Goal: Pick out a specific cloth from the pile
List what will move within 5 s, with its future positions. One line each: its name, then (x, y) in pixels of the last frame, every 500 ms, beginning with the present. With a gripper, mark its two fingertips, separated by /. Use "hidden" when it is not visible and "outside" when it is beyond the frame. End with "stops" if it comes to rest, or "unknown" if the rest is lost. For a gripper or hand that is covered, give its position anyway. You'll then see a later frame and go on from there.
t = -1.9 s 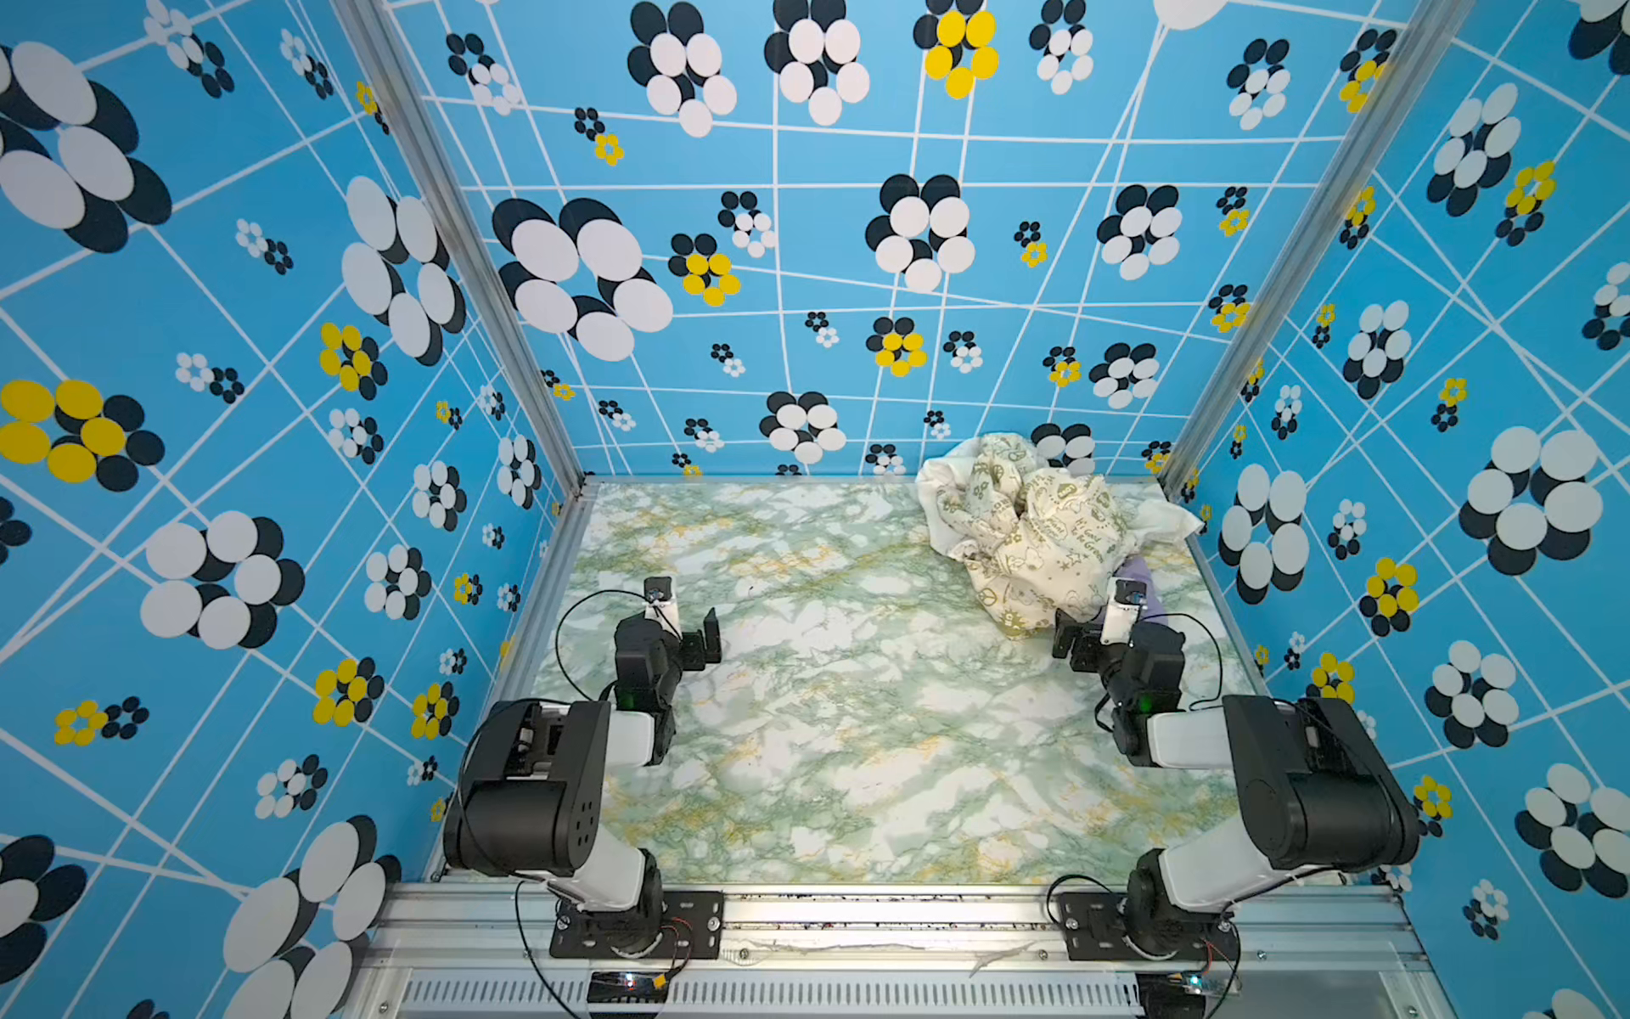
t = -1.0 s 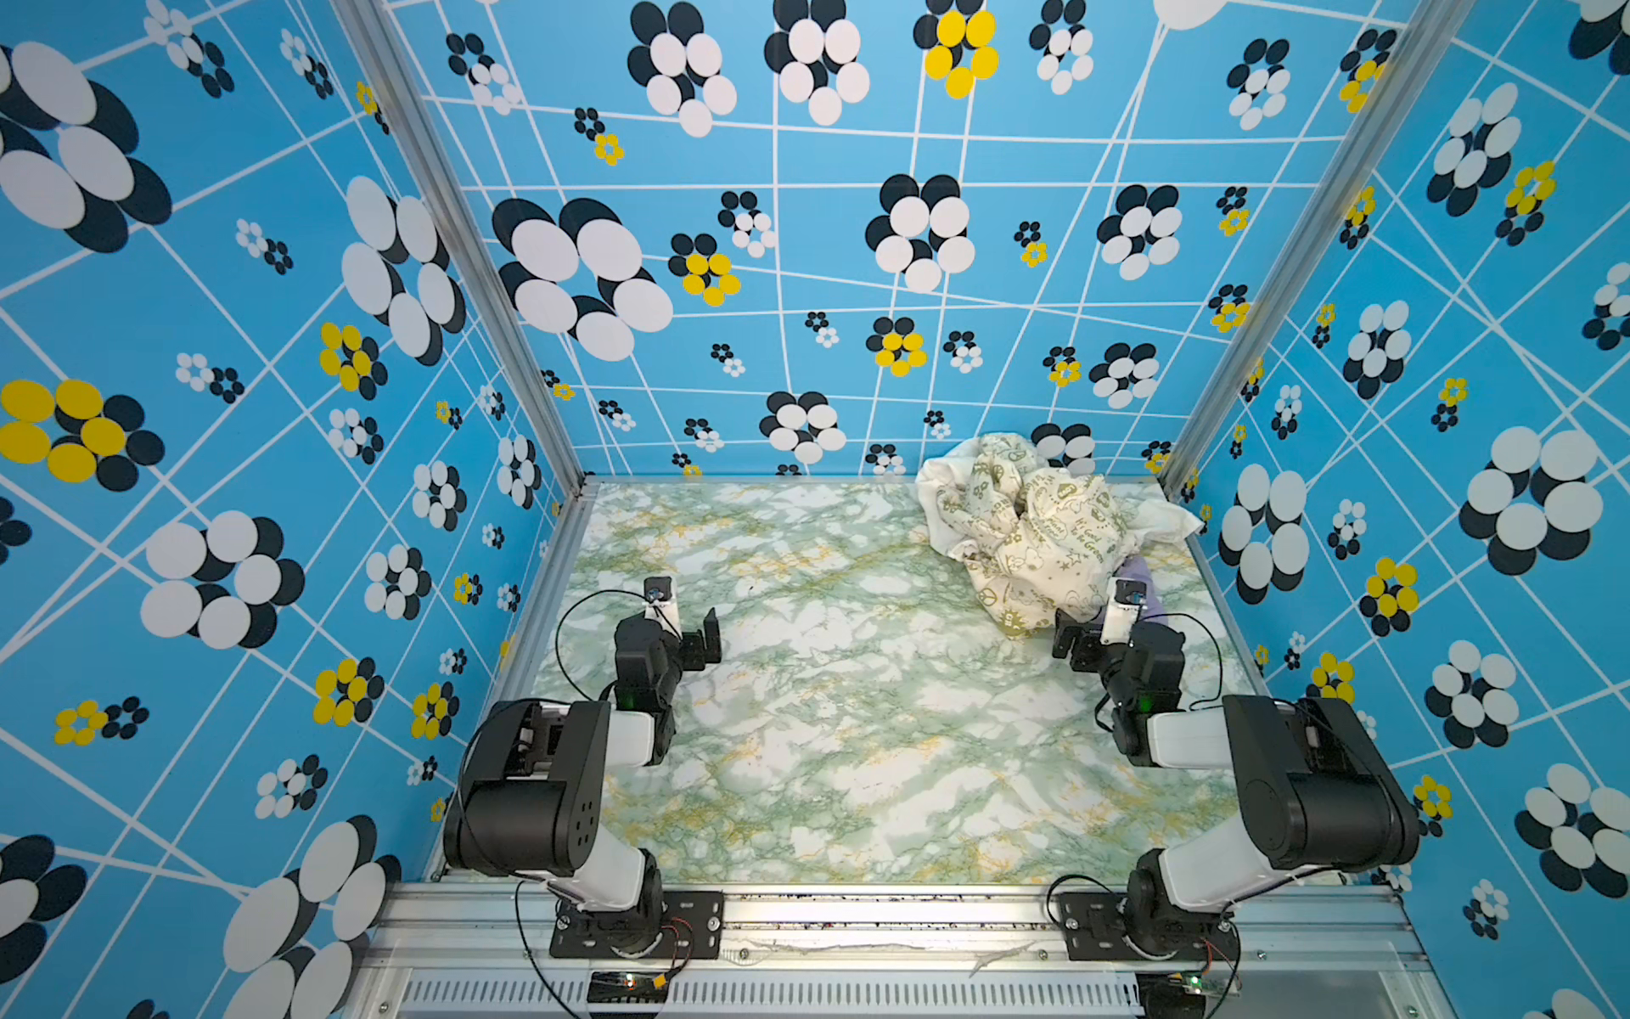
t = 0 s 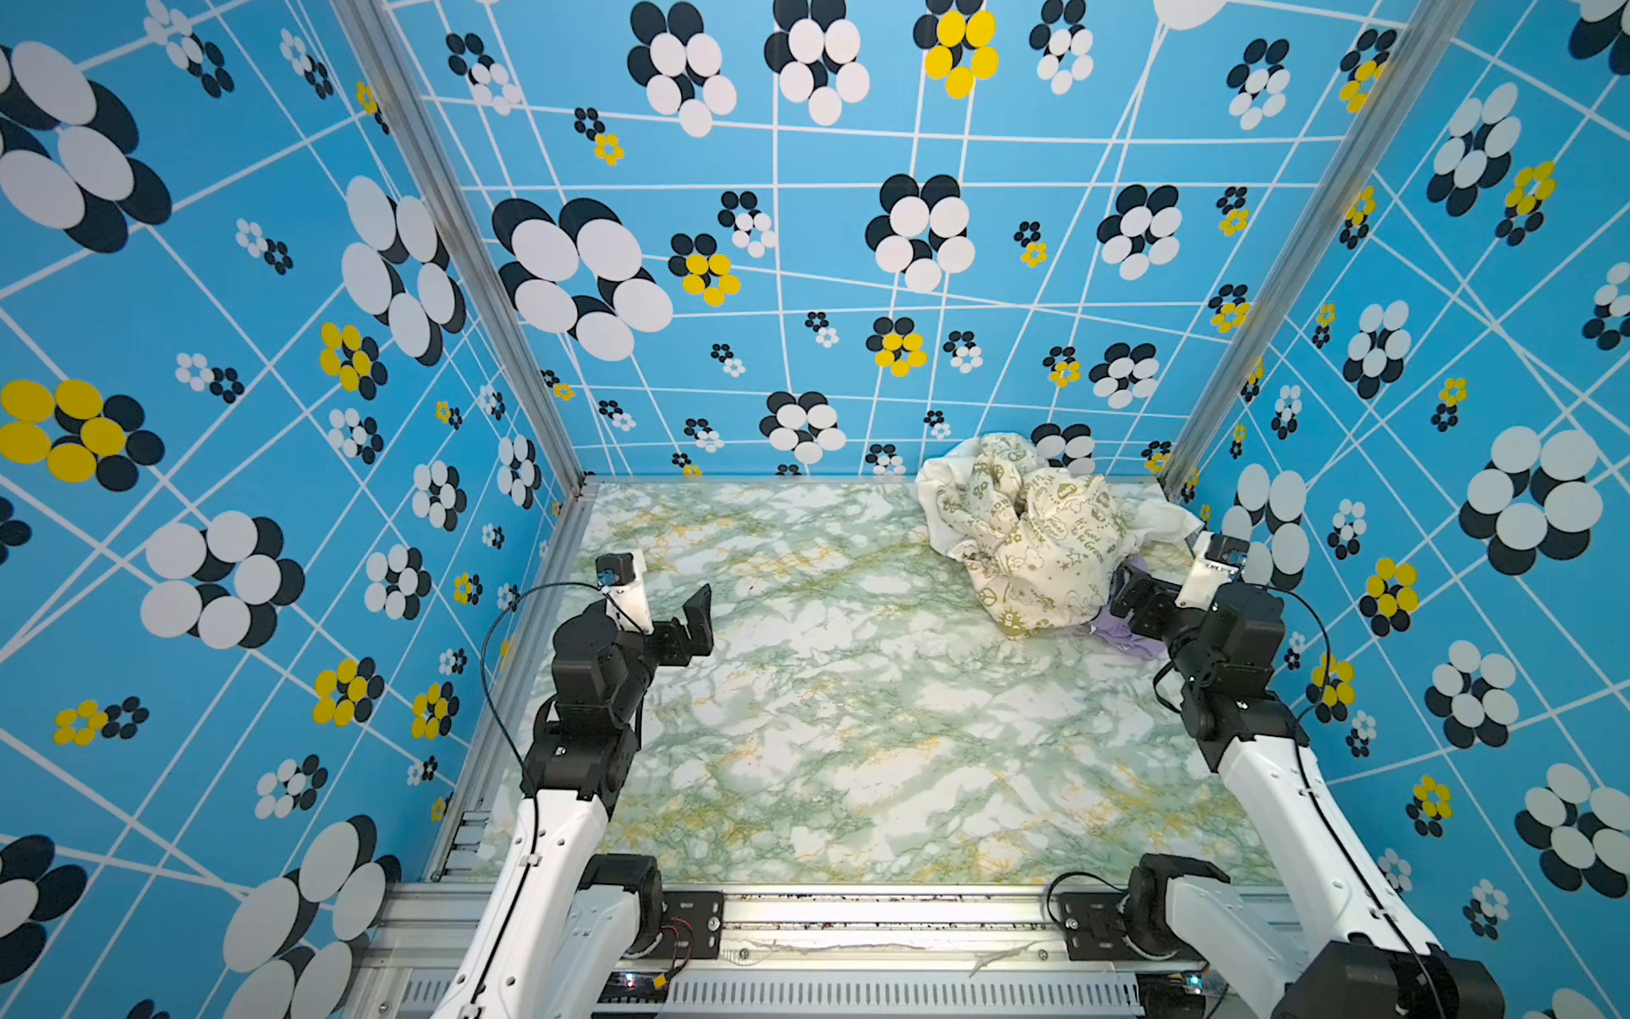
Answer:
purple cloth: (1100, 591) (1100, 591) (1100, 591) (1102, 589) (1112, 582) (1122, 578) (1137, 572) (1155, 552) (1168, 530) (1139, 558) (1051, 603)
left gripper: (624, 588)/(705, 586) (731, 629)/(795, 642) (745, 632)/(808, 644) stops
right gripper: (1121, 566)/(1184, 576) (1128, 601)/(1169, 591) (1124, 613)/(1155, 599) (1131, 604)/(1144, 594) (1146, 578)/(1159, 568) (1157, 554)/(1170, 543) (1176, 527)/(1189, 517) (1206, 483)/(1219, 473) (1241, 426)/(1256, 411) (1155, 403)/(1169, 395) (988, 494)/(1009, 490)

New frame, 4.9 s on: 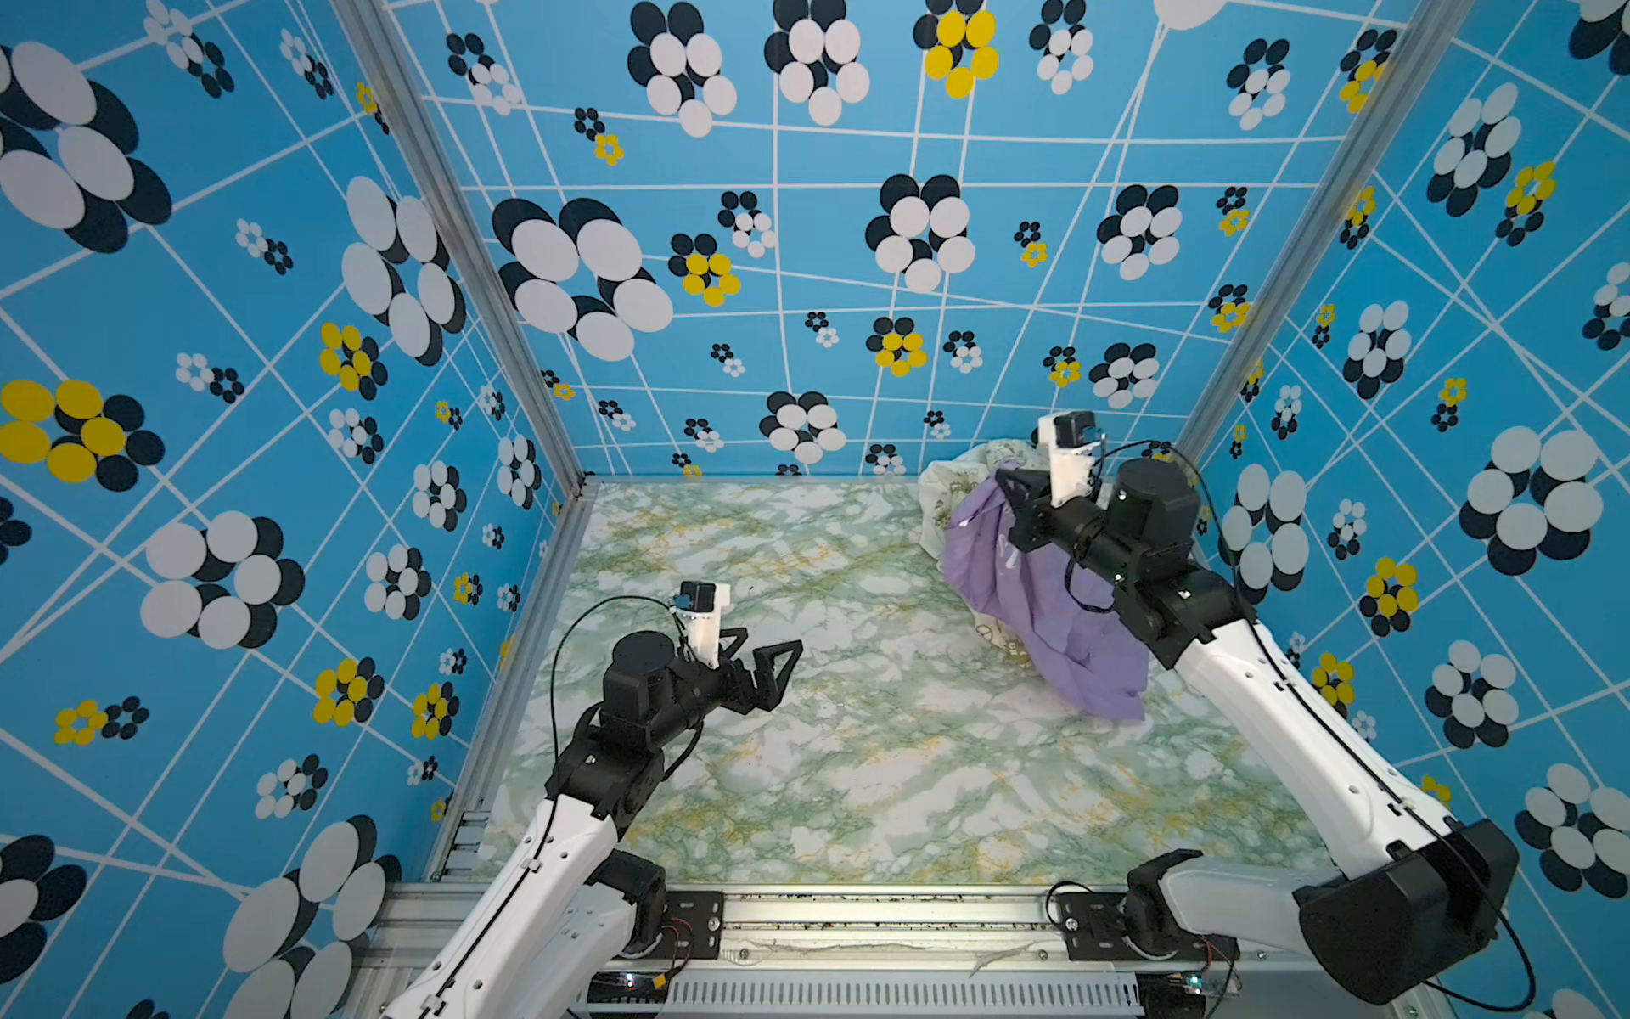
purple cloth: (1054, 599) (1040, 616) stops
left gripper: (744, 629)/(802, 642) (755, 634)/(813, 650) (798, 644)/(853, 668) (877, 662)/(920, 695) (920, 673)/(954, 706) (926, 667)/(956, 697) (929, 652)/(950, 675) (926, 628)/(935, 642) (914, 624)/(945, 649) (946, 617)/(990, 648) (959, 622)/(974, 636)
right gripper: (996, 476)/(1009, 474) (967, 543)/(1010, 533) (970, 585)/(1034, 574) (1010, 593)/(1078, 589) (1026, 595)/(1093, 595) (1029, 595)/(1098, 595) (1033, 597)/(1102, 597) (1038, 599)/(1105, 599) (1039, 599)/(1105, 599) (1043, 597)/(1109, 599) (1054, 596)/(1121, 601)

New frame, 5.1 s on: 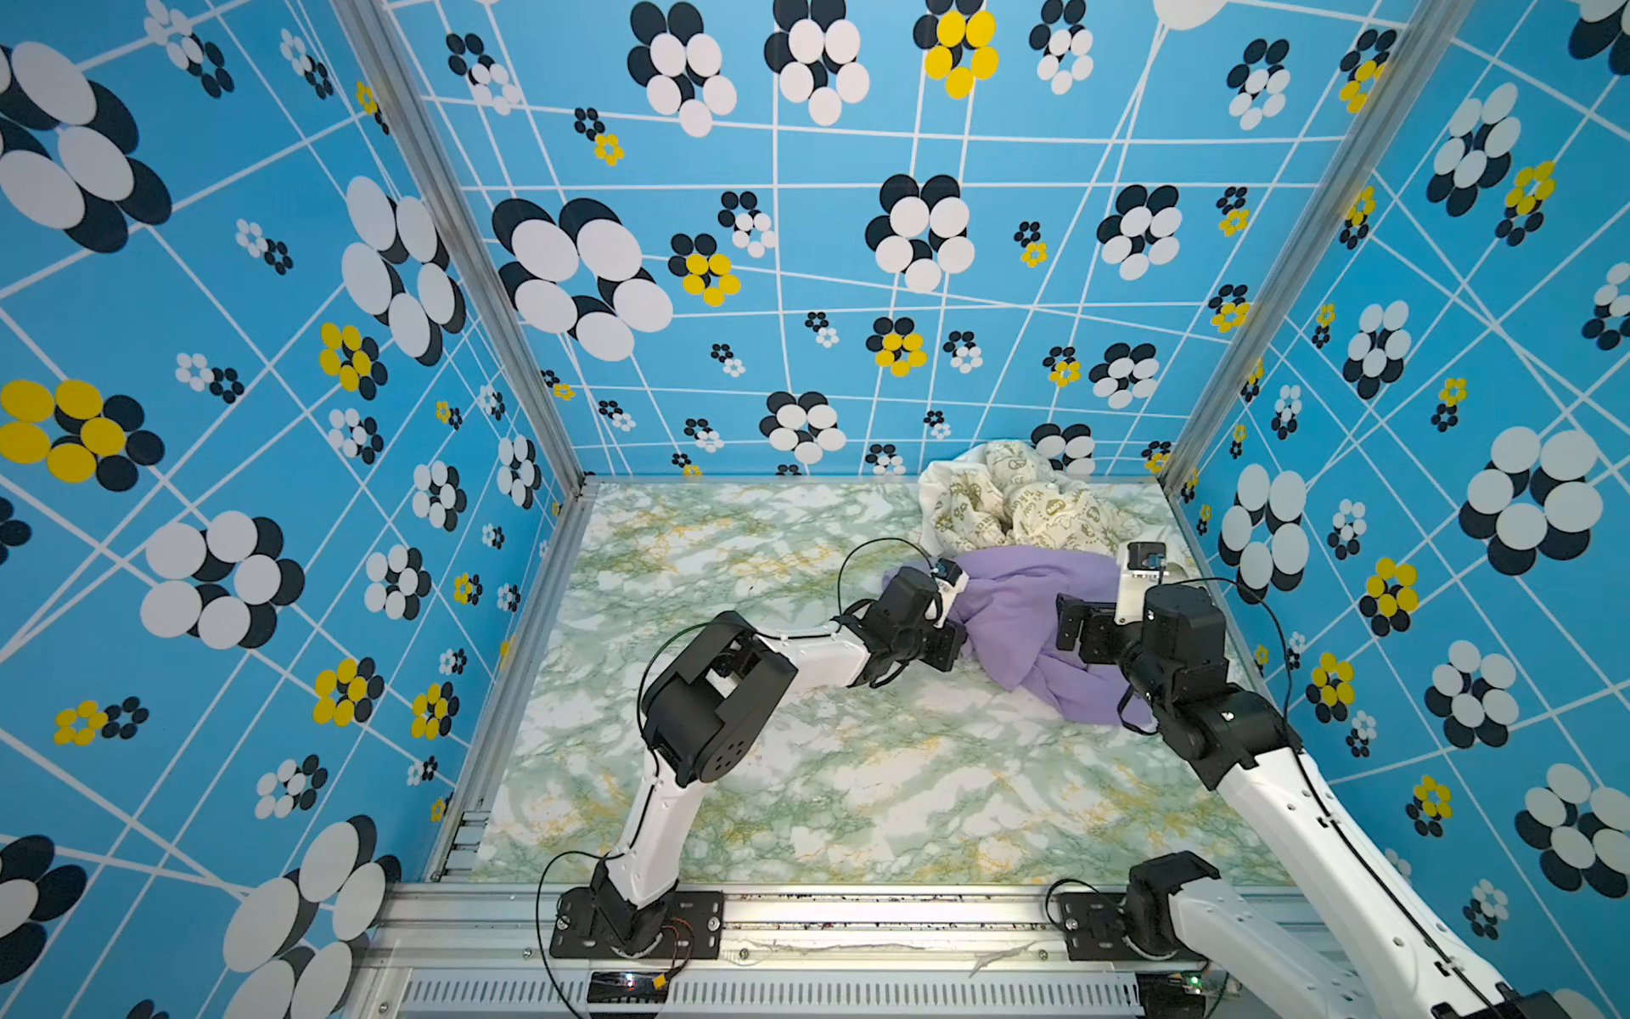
purple cloth: (1037, 627) (1039, 622) (1016, 599) (995, 575) (948, 587) (883, 581) (869, 590) (881, 609) stops
cream floral cloth: (1029, 560) (1029, 560) (1034, 558) (1034, 558) (1017, 544) (988, 538) stops
left gripper: (960, 624)/(968, 634) (953, 571)/(960, 581) (937, 497)/(948, 507) (882, 449)/(890, 459) (788, 420)/(796, 430) (711, 406)/(721, 411) (720, 438)/(730, 443) (772, 494)/(809, 512) (837, 549)/(880, 577) (864, 582)/(900, 613) (878, 598)/(893, 612)

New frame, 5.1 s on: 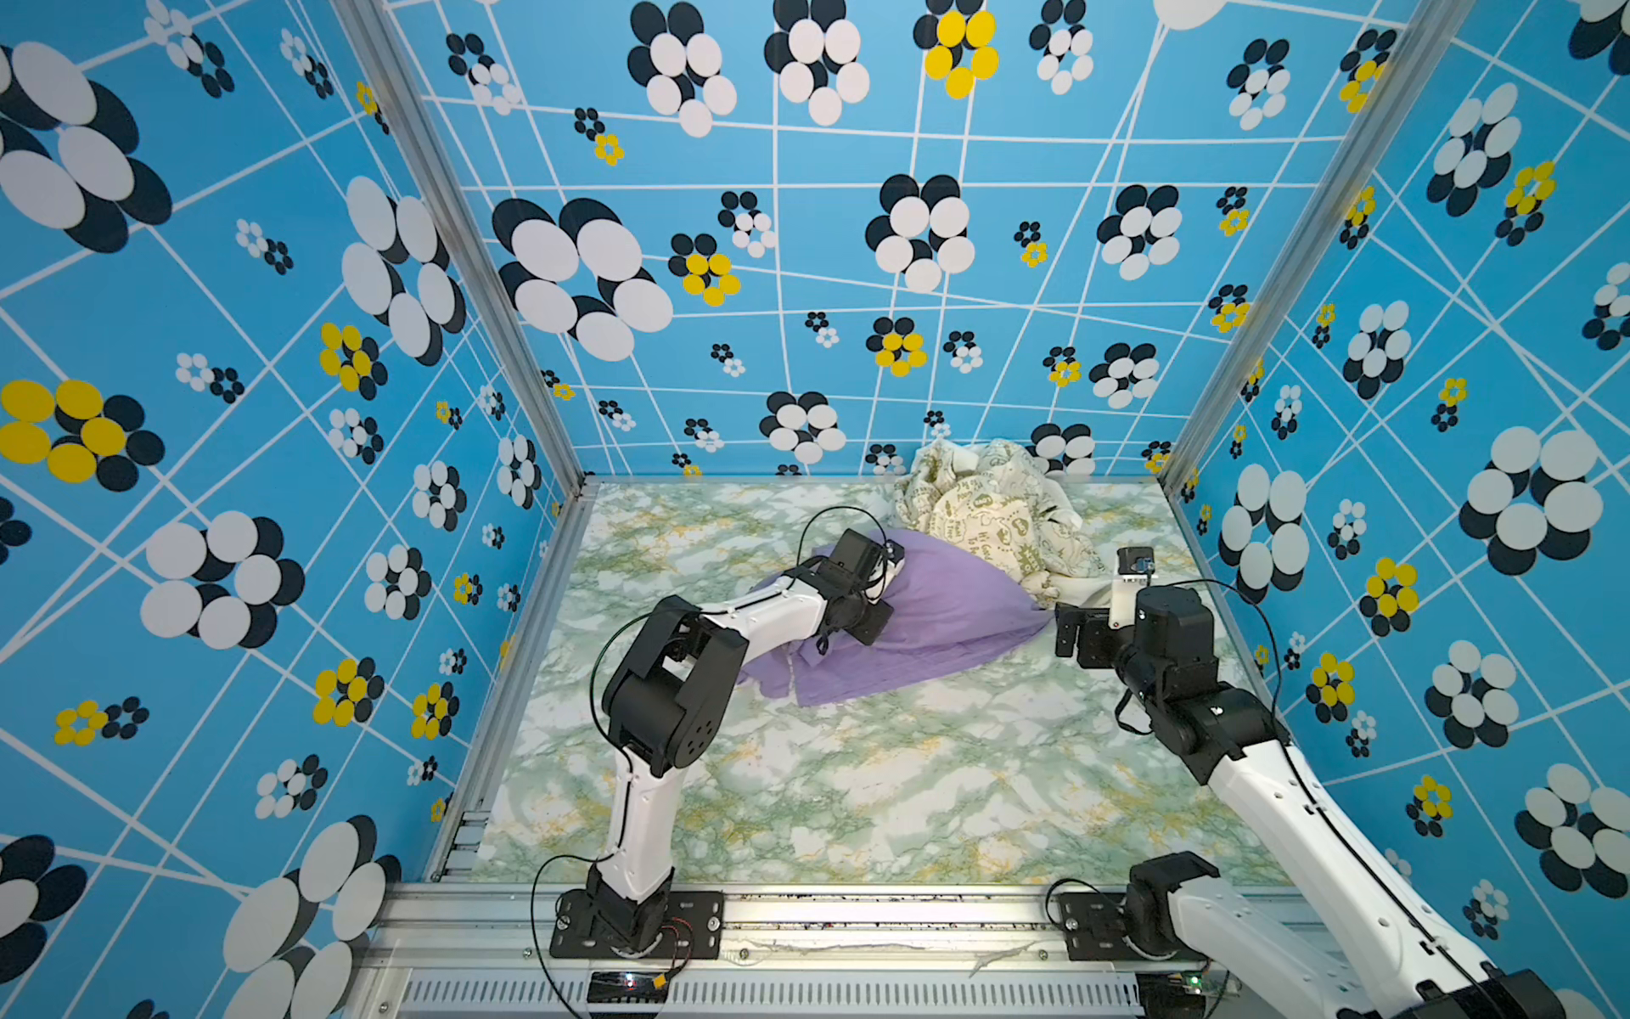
purple cloth: (886, 616) (896, 616) (891, 588) (818, 568) (709, 485) (724, 499) (746, 540) (741, 549) stops
left gripper: (881, 601)/(891, 611) (884, 568)/(894, 578) (886, 492)/(896, 502) (774, 423)/(785, 431) (700, 346)/(710, 350) (693, 411)/(703, 414) (691, 525)/(702, 527) (686, 567)/(696, 569) (679, 591)/(689, 592) (659, 591)/(685, 591) (626, 577)/(692, 577)

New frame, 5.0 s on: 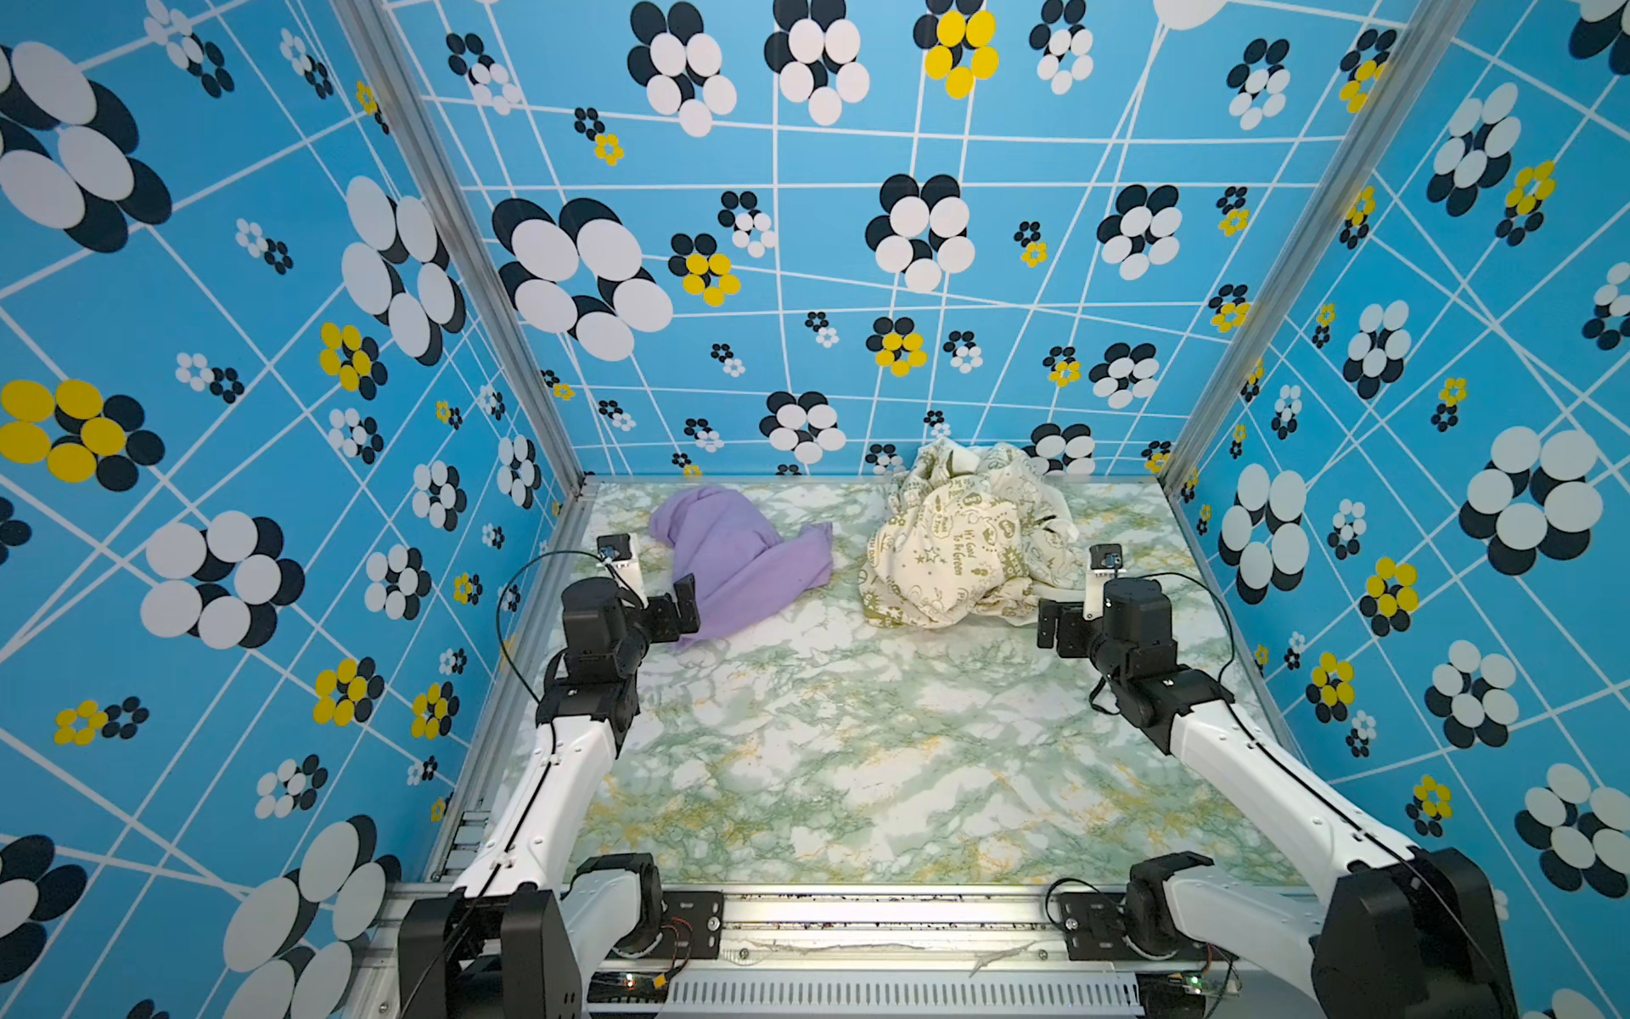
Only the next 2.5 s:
left gripper: (624, 576)/(693, 576) (621, 596)/(685, 596) (627, 588)/(690, 588) (637, 603)/(701, 603) (649, 609)/(713, 609) (655, 609)/(718, 609)

